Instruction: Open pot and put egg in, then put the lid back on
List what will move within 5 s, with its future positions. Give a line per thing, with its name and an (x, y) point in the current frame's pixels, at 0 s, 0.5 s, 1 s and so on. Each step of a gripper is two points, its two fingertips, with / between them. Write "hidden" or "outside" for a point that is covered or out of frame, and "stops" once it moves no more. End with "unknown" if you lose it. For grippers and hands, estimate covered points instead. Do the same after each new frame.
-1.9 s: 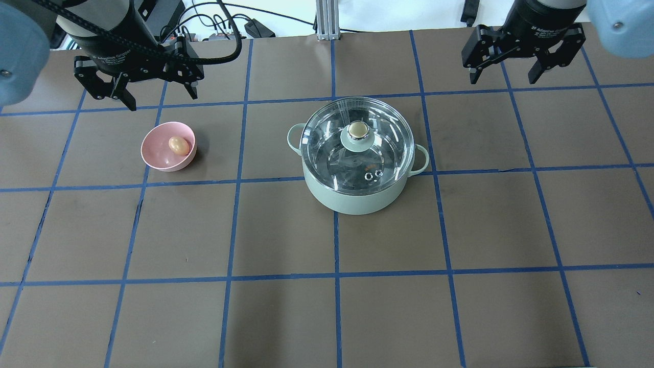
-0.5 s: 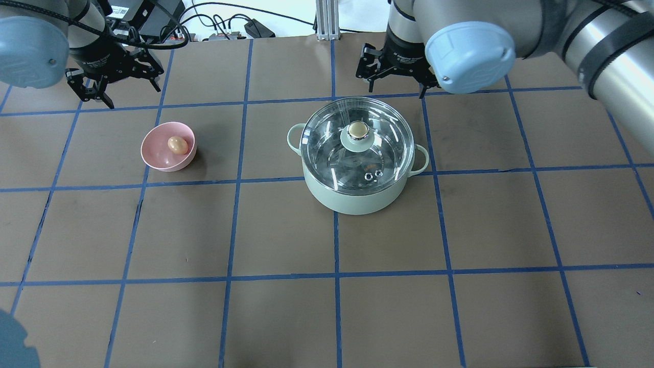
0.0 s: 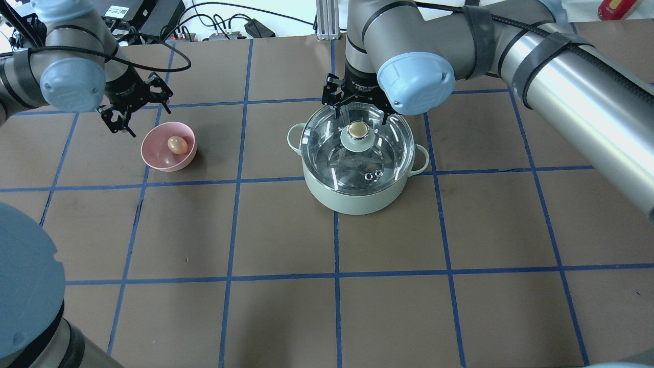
glass pot lid: (358, 145) (358, 145) (358, 145) (357, 143) (370, 135) (425, 110) (475, 101) (503, 105) (510, 105) (515, 102) (518, 104)
brown egg: (179, 145) (179, 145) (179, 145) (179, 145) (179, 145) (179, 145) (177, 145) (174, 145) (168, 143) (161, 134) (234, 107)
robot's left gripper: (130, 125)/(162, 104) (147, 153)/(177, 132) (153, 151)/(180, 131) (155, 154)/(183, 134) (159, 158)/(185, 139) (161, 160)/(187, 141) (164, 161)/(187, 145) (171, 155)/(185, 145) (166, 154)/(180, 144) (158, 141)/(176, 131) (229, 117)/(251, 112)
robot's right gripper: (342, 115)/(384, 122) (339, 127)/(380, 132) (342, 134)/(377, 138) (347, 137)/(369, 139) (352, 121)/(375, 121) (401, 99)/(424, 95) (462, 92)/(485, 86) (497, 100)/(518, 91) (503, 98)/(524, 89) (510, 95)/(531, 87) (513, 97)/(533, 90)

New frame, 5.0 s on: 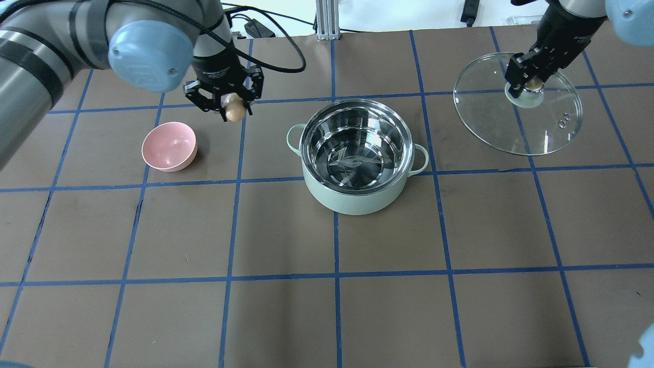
glass pot lid: (518, 104) (523, 105) (527, 105) (527, 105) (528, 106) (528, 107) (528, 107) (516, 106) (494, 104) (454, 110) (407, 119)
brown egg: (234, 107) (289, 107) (346, 136) (354, 140) (354, 150) (355, 156) (357, 161) stops
robot's left gripper: (229, 117)/(251, 112) (295, 117)/(317, 115) (330, 136)/(351, 136) (345, 145)/(365, 144) (344, 152)/(364, 151) (345, 157)/(364, 157) (341, 159)/(366, 158) (336, 139)/(368, 137) (268, 111)/(312, 108) (147, 87)/(200, 82) (133, 101)/(186, 96)
robot's right gripper: (513, 97)/(533, 90) (519, 98)/(539, 90) (522, 99)/(541, 90) (522, 99)/(542, 91) (523, 100)/(543, 92) (523, 100)/(543, 92) (523, 101)/(543, 92) (522, 101)/(541, 93) (509, 96)/(530, 89) (439, 98)/(462, 93) (379, 113)/(403, 109)

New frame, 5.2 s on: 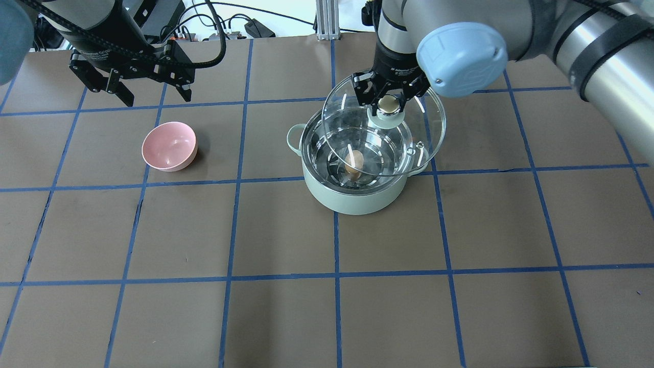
glass pot lid: (384, 124) (355, 143) (354, 150) (355, 149) stops
robot's left gripper: (142, 108)/(194, 104) (157, 109)/(208, 106) stops
robot's right gripper: (355, 124)/(378, 121) (342, 137)/(364, 134) (343, 144)/(365, 141) (344, 143)/(365, 140) (344, 141)/(365, 137) (346, 139)/(368, 135) (346, 138)/(368, 134) (343, 135)/(369, 130) (351, 121)/(395, 113) (422, 91)/(474, 88) (460, 88)/(514, 86)

